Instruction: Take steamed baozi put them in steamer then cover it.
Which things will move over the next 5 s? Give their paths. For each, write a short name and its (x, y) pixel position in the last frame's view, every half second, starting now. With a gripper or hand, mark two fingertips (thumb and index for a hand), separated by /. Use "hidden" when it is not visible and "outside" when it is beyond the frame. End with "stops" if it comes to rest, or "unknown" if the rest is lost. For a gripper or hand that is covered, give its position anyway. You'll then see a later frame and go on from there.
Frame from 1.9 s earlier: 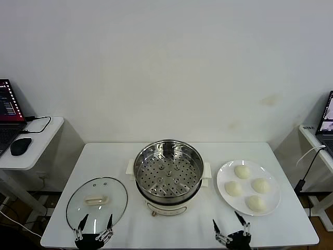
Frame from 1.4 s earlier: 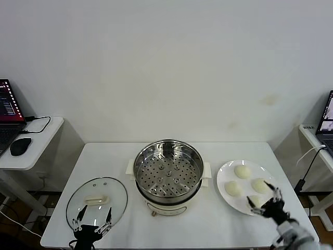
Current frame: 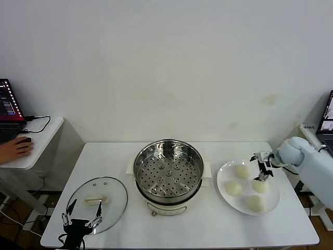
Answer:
white baozi: (242, 172) (242, 172) (242, 171) (245, 161) (217, 133) (180, 142) (164, 151) (164, 155) stops
human hand: (26, 137)/(32, 143) (20, 136)/(30, 139) (19, 140)/(29, 140) (19, 140)/(29, 140) (5, 131)/(8, 134) outside outside outside outside outside outside
robot's left gripper: (77, 199)/(102, 202) (78, 197)/(102, 200) (77, 198)/(102, 201) (81, 200)/(105, 202) (79, 199)/(102, 200) (78, 198)/(102, 199) (76, 196)/(100, 197) (77, 197)/(101, 198) (76, 196)/(100, 197) (76, 193)/(101, 194) (73, 192)/(98, 194)
robot's right gripper: (248, 164)/(252, 181) (243, 165)/(246, 181) (244, 166)/(246, 177) (240, 143)/(242, 155) (200, 128)/(204, 141) (165, 142)/(174, 153) (157, 150)/(169, 157) (158, 153)/(173, 158) (160, 147)/(178, 157) (207, 144)/(218, 163) (244, 166)/(252, 186)

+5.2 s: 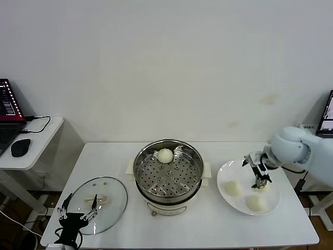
white baozi: (234, 189) (234, 189) (234, 189) (234, 189) (233, 182) (231, 167) (203, 142) (164, 151) (150, 165) (149, 170) (149, 172)
robot's left gripper: (72, 193)/(96, 194) (67, 194)/(92, 195) (67, 194)/(92, 195) (67, 194)/(92, 195) (67, 194)/(92, 195) (71, 192)/(96, 193) (71, 189)/(96, 190) (68, 187)/(94, 187) (69, 187)/(94, 187) stops
robot's right gripper: (246, 172)/(253, 192) (242, 177)/(247, 196) (236, 180)/(240, 198) (235, 182)/(237, 197) (236, 182)/(238, 194) (229, 156)/(231, 169) (193, 135)/(194, 149) (159, 148)/(160, 163) (151, 162)/(151, 176) (152, 158)/(154, 177) (190, 150)/(195, 170)

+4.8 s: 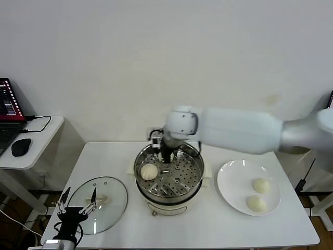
white baozi: (256, 203) (256, 203) (256, 203) (256, 203) (256, 203) (256, 203) (254, 191) (238, 155) (198, 148) (171, 168) (167, 181)
robot's left gripper: (71, 187)/(96, 187) (72, 189)/(97, 190) (75, 193)/(99, 194) (73, 195)/(98, 196) (72, 195)/(96, 196) (71, 195)/(96, 196) (72, 193)/(96, 194) (70, 192)/(95, 192) (68, 192)/(93, 192) (65, 192)/(90, 192) (64, 193)/(89, 193)
robot's right gripper: (169, 152)/(172, 172) (221, 154)/(228, 175) (252, 176)/(260, 197) (258, 191)/(266, 212) (256, 194)/(263, 214) (256, 197)/(260, 212) (253, 183)/(257, 198) (233, 141)/(236, 156) (187, 144)/(194, 159) (163, 166)/(175, 177) (163, 180)/(177, 187)

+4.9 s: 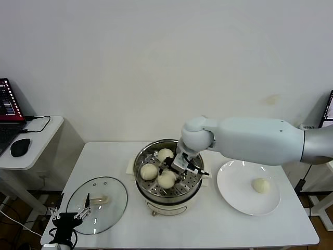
white baozi: (261, 185) (261, 185) (261, 185) (261, 185) (261, 185) (261, 185) (261, 185) (261, 181) (248, 161) (222, 146) (205, 155)
robot's right gripper: (162, 178)/(176, 186) (162, 176)/(181, 185) (180, 153)/(193, 170) (232, 153)/(239, 173) (260, 168)/(265, 187) (265, 175)/(270, 193) (262, 179)/(265, 194) (263, 178)/(264, 190) (249, 152)/(250, 164) (209, 135)/(210, 148) (187, 150)/(187, 163)

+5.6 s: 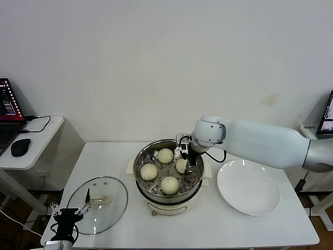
glass lid with cream handle: (97, 205) (97, 205) (97, 205) (97, 205) (97, 205) (97, 205) (97, 205) (97, 205) (96, 205) (93, 198) (85, 179)
robot's left gripper: (64, 189)/(89, 188) (64, 188)/(89, 188) (68, 189)/(93, 189) (66, 190)/(92, 190) (60, 189)/(83, 197) (77, 190)/(87, 203) (90, 184)/(96, 197) (92, 178)/(97, 190) (94, 183)/(96, 187) (91, 179)/(92, 180) (79, 155)/(79, 156)
robot's right gripper: (185, 157)/(186, 173) (189, 144)/(189, 164) (196, 123)/(186, 142) (230, 133)/(211, 144) (278, 172)/(255, 174) (304, 191)/(278, 189) (311, 202)/(284, 199) (310, 204)/(283, 201) (308, 204)/(281, 201) (306, 203)/(280, 200) (306, 200)/(279, 199)

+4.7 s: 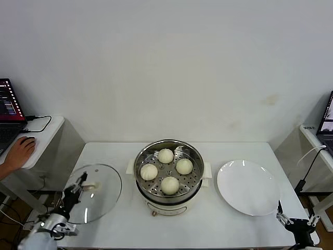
glass lid with cream handle: (91, 194) (81, 169) (108, 165) (136, 164) (160, 164) (169, 167) stops
human hand: (26, 137)/(34, 139) (27, 137)/(34, 139) (25, 137)/(34, 139) (24, 137)/(33, 139) (23, 137)/(32, 139) (21, 137)/(31, 139) (19, 137)/(29, 138) (20, 137)/(31, 138) (21, 136)/(32, 138) (21, 139)/(32, 139) (20, 140)/(31, 139)
robot's left gripper: (87, 172)/(87, 173) (80, 146)/(81, 147) (106, 139)/(106, 141) (137, 138)/(138, 140) (161, 138)/(161, 139) (173, 142)/(173, 144) (171, 143)/(171, 144) (171, 144)/(171, 145) (171, 143)/(171, 145) (171, 144)/(171, 146) (169, 142)/(169, 147)
robot's right gripper: (307, 202)/(280, 200) (304, 199)/(277, 199) (294, 200)/(269, 200) (286, 203)/(261, 204) (282, 205)/(258, 206) (281, 206)/(257, 207) (279, 207)/(256, 208) (278, 207)/(255, 209) (277, 207)/(253, 209) stops

